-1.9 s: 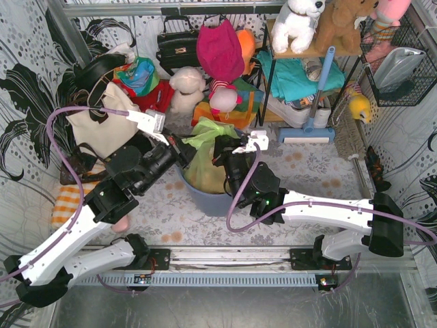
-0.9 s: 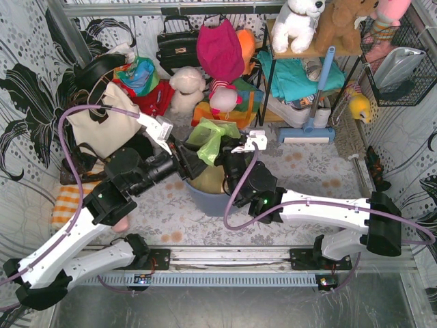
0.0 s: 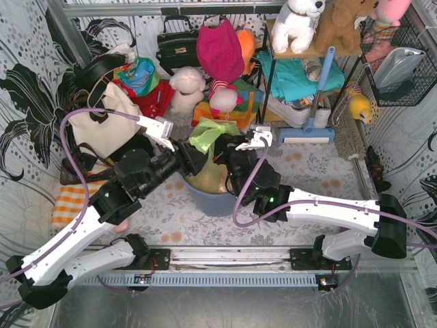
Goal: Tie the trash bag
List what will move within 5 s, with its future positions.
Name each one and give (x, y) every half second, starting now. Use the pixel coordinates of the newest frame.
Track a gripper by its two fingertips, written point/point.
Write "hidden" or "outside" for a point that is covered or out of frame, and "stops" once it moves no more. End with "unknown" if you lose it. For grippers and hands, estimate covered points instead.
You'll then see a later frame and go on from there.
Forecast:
robot's left gripper: (200, 146)/(212, 151) (218, 146)/(219, 146) (210, 152)/(210, 152) (201, 143)/(215, 149) (207, 145)/(207, 145) (210, 156)/(210, 156) (209, 163)/(213, 167) (178, 127)/(195, 133) (193, 118)/(202, 121) (211, 140)/(211, 140) (218, 160)/(218, 160)
robot's right gripper: (217, 129)/(217, 129) (218, 130)/(218, 130) (218, 127)/(218, 127) (216, 126)/(216, 126) (215, 127)/(215, 127) (212, 125)/(212, 125) (210, 118)/(210, 118) (212, 116)/(212, 116) (212, 117)/(212, 117) (212, 118)/(212, 118) (211, 122)/(211, 122)

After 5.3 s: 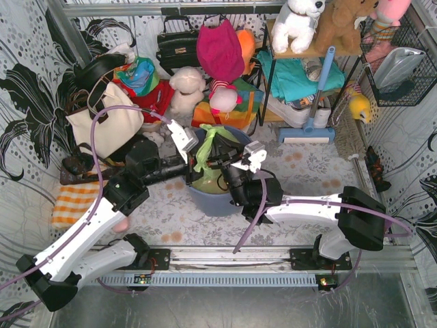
robot's left gripper: (218, 166)/(218, 166) (199, 157)/(205, 164) (166, 120)/(181, 124) (188, 127)/(203, 132) (196, 137)/(208, 144) (199, 144)/(210, 150) (182, 126)/(194, 130) (192, 130)/(199, 129) (196, 132)/(201, 131) (199, 129)/(199, 129) (201, 126)/(201, 126)
robot's right gripper: (207, 126)/(207, 126) (200, 131)/(200, 131) (200, 131)/(200, 131) (199, 132)/(199, 132) (199, 132)/(199, 132) (200, 130)/(200, 130) (199, 131)/(199, 131) (199, 131)/(199, 131) (199, 131)/(199, 131) (200, 131)/(200, 131) (214, 138)/(219, 135)

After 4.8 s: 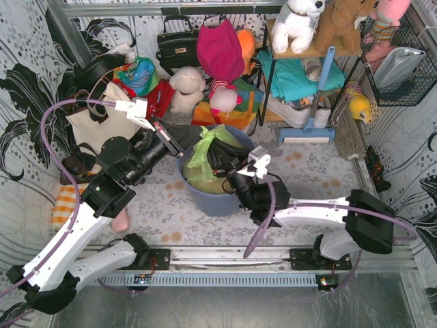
robot's left gripper: (201, 127)/(201, 127) (203, 126)/(203, 126) (206, 124)/(206, 124) (208, 122)/(208, 122) (208, 122)/(208, 122) (204, 107)/(204, 107) (205, 104)/(205, 104) (209, 108)/(209, 108) (216, 113)/(216, 113) (216, 113)/(216, 113) (215, 105)/(215, 105)
robot's right gripper: (205, 137)/(208, 135) (214, 149)/(223, 141) (215, 154)/(227, 139) (196, 156)/(208, 137) (204, 140)/(204, 140) (220, 153)/(220, 153) (223, 180)/(223, 180) (209, 171)/(222, 149) (197, 150)/(205, 138) (207, 137)/(207, 137) (214, 140)/(214, 140)

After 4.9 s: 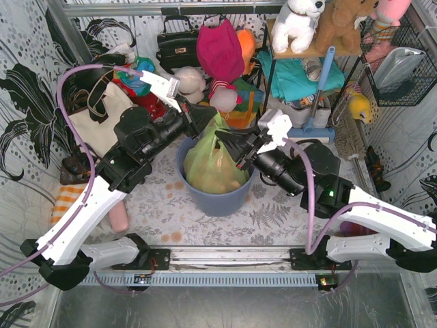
blue trash bin: (216, 169) (216, 169) (216, 169) (216, 169) (216, 169) (216, 169) (216, 169) (214, 164) (213, 161) stops
robot's left gripper: (214, 108)/(214, 108) (211, 103)/(211, 103) (199, 113)/(199, 113) (196, 107)/(196, 107) (192, 93)/(207, 95) (199, 127)/(215, 126) (208, 127)/(218, 126) (215, 104)/(215, 104) (215, 125)/(215, 125) (216, 124)/(216, 124) (222, 134)/(222, 134)
robot's right gripper: (216, 132)/(216, 132) (214, 174)/(214, 174) (222, 200)/(222, 200) (227, 196)/(227, 196) (217, 166)/(225, 161) (218, 182)/(233, 178) (212, 186)/(215, 185) (213, 165)/(213, 165) (224, 174)/(224, 174) (232, 167)/(246, 152) (229, 188)/(238, 161)

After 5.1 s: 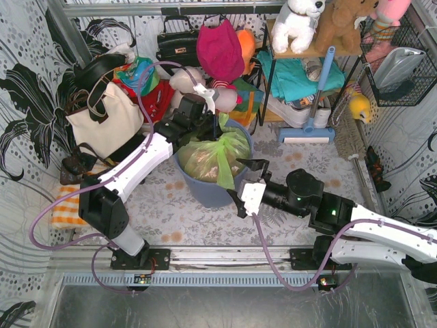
robot's left gripper: (222, 134)/(222, 134) (222, 135)/(222, 135) (222, 134)/(222, 134) (217, 123)/(217, 123) (213, 103)/(213, 103) (208, 113)/(208, 113) (207, 111)/(207, 111) (203, 107)/(203, 107) (208, 107)/(208, 107) (209, 108)/(209, 108) (208, 101)/(208, 101)
robot's right gripper: (227, 189)/(234, 162) (218, 188)/(223, 164) (216, 174)/(219, 165) (215, 158)/(215, 158) (213, 128)/(213, 128) (220, 161)/(220, 161) (225, 169)/(225, 169) (227, 174)/(227, 174) (214, 163)/(227, 156) (212, 176)/(219, 174) (220, 159)/(220, 159)

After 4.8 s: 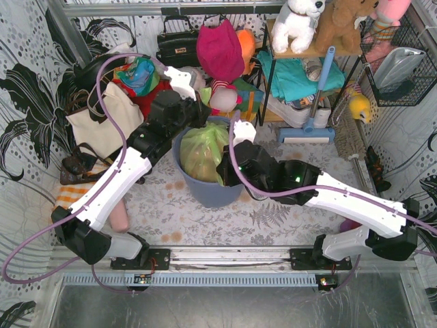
robot's left gripper: (208, 107)/(208, 107) (210, 114)/(210, 114) (209, 116)/(209, 116) (221, 113)/(221, 113) (223, 117)/(223, 117) (223, 121)/(224, 121) (201, 101)/(215, 112) (148, 80)/(170, 82) (132, 132)/(152, 124) (128, 167)/(149, 156) (126, 172)/(147, 161)
robot's right gripper: (218, 168)/(218, 168) (230, 175)/(230, 175) (225, 177)/(225, 177) (215, 136)/(215, 136) (216, 108)/(216, 108) (216, 102)/(216, 102) (221, 101)/(232, 98) (255, 86)/(276, 84) (291, 118)/(315, 121) (309, 155)/(333, 162) (309, 161)/(331, 166)

